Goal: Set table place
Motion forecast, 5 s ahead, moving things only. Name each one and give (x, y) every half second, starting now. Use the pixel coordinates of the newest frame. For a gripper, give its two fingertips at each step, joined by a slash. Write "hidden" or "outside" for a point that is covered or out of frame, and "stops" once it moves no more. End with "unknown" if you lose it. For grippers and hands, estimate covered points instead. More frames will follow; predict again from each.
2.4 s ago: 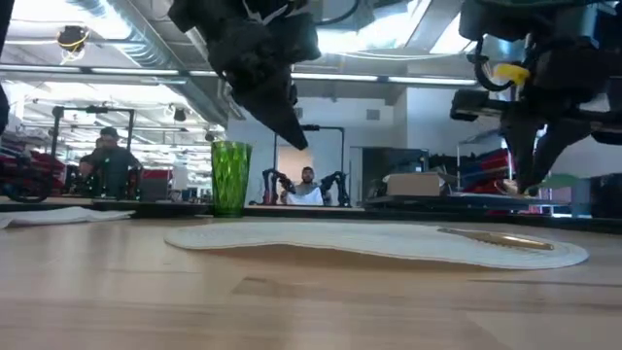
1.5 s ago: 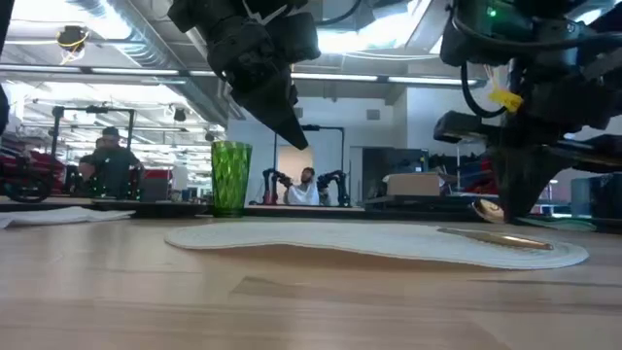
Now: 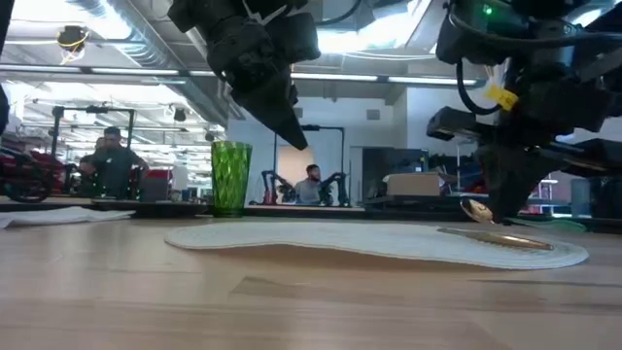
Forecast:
gold spoon with green handle: (509, 219) (505, 225) (502, 230) (502, 229) (492, 220) (499, 222) (504, 231) stops
left gripper: (301, 149)/(306, 146) (299, 150)/(303, 147) (296, 152)/(301, 149) (296, 152)/(301, 149) (296, 153)/(301, 150) (295, 153)/(300, 150) (292, 155)/(297, 152) (290, 157)/(294, 154) stops
right gripper: (498, 222)/(505, 219) (495, 228)/(504, 226) (494, 233)/(504, 231) (494, 231)/(503, 229) (483, 223)/(492, 221) (488, 223)/(499, 222) (482, 222)/(499, 225) (486, 213)/(499, 215) (508, 203)/(514, 203) (502, 217)/(508, 217) (495, 220)/(502, 221)

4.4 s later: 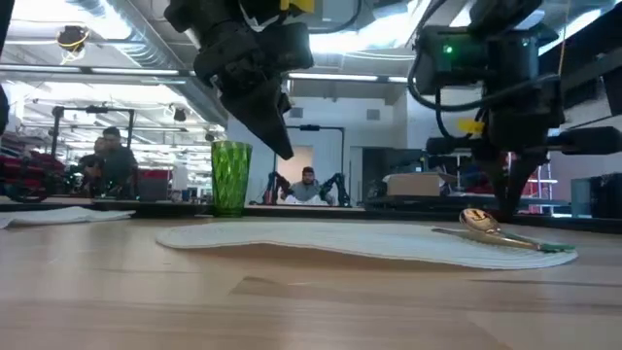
white napkin: (52, 216) (52, 216) (52, 216) (52, 216) (52, 216) (52, 216) (52, 216) (52, 216) (52, 216) (52, 216) (74, 224)
left gripper: (286, 158)/(291, 156) (287, 158)/(292, 156) (287, 158)/(292, 156) (286, 159)/(290, 157) (271, 166)/(276, 164) (214, 173)/(220, 171) (115, 158)/(125, 157) outside outside outside (28, 227)/(46, 227)
right gripper: (504, 216)/(509, 216) (495, 220)/(502, 221) (493, 219)/(500, 220) (490, 219)/(497, 220) (492, 212)/(498, 213) (472, 172)/(477, 172) (429, 114)/(435, 116) (409, 89)/(415, 92) (403, 86)/(409, 88) stops

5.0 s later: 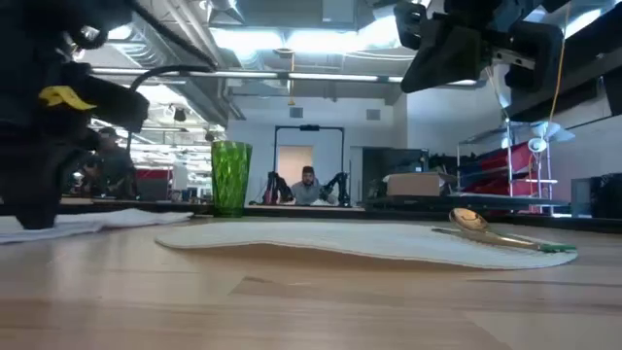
white napkin: (74, 224) (74, 225) (74, 227) (74, 227) (74, 227) (74, 227) (74, 227) (74, 227) (71, 202) (68, 172) (65, 142)
left gripper: (28, 227)/(46, 227) (74, 213)/(88, 212) (121, 198)/(130, 197) outside outside outside outside outside outside outside outside

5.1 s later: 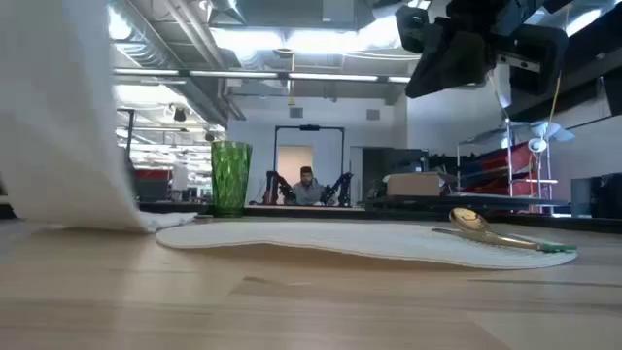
white napkin: (64, 136) (45, 156) (72, 143) (84, 162) (96, 184) (107, 193) (121, 199) (117, 206) (87, 219) stops
left gripper: outside outside (82, 29)/(90, 27) (101, 84)/(109, 82) (123, 127)/(129, 125) (139, 147)/(145, 145) (139, 154)/(145, 152) (143, 157)/(149, 155) (130, 169)/(137, 167) (95, 193)/(105, 191) (56, 213)/(75, 212)
right gripper: (406, 92)/(412, 96) (408, 95)/(414, 99) (408, 95)/(414, 99) (408, 95)/(414, 99) (408, 95)/(414, 99) (408, 95)/(414, 99) (410, 97)/(416, 101) (410, 97)/(416, 101) (410, 97)/(416, 101) (414, 101)/(420, 106) (411, 97)/(416, 102)

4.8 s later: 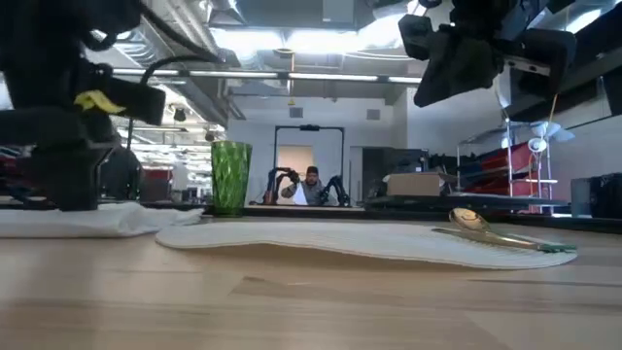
left gripper: (70, 214)/(89, 213) (34, 212)/(54, 211) (27, 200)/(47, 199) (66, 194)/(79, 192) (100, 200)/(110, 199) (131, 209)/(137, 208) (89, 207)/(99, 206) (29, 203)/(44, 201) (27, 214)/(43, 212) (33, 216)/(50, 213) (33, 216)/(50, 213)
right gripper: (414, 101)/(420, 106) (406, 91)/(411, 95) (345, 89)/(350, 95) (293, 109)/(298, 115) (284, 113)/(289, 119) (284, 113)/(289, 119) (243, 140)/(247, 146) (191, 175)/(196, 181) (182, 193)/(189, 198) (191, 198)/(196, 202) (172, 211)/(179, 215)

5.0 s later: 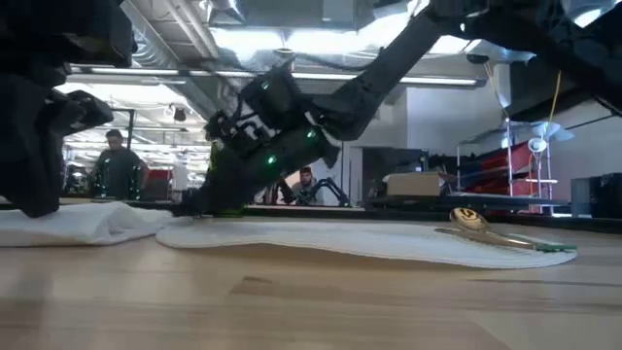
left gripper: (33, 216)/(50, 213) outside (2, 195)/(16, 193) outside outside (44, 220)/(59, 216) (36, 212)/(52, 209) (27, 204)/(45, 201) (101, 147)/(108, 145) (123, 140)/(129, 138) (151, 153)/(156, 152)
right gripper: (172, 211)/(179, 215) (166, 212)/(173, 216) (165, 212)/(172, 216) (164, 213)/(170, 217) (164, 213)/(171, 217) (164, 213)/(171, 217) (164, 213)/(171, 217) (164, 213)/(171, 217) (163, 212)/(170, 216) (158, 160)/(163, 165) (248, 149)/(253, 152)

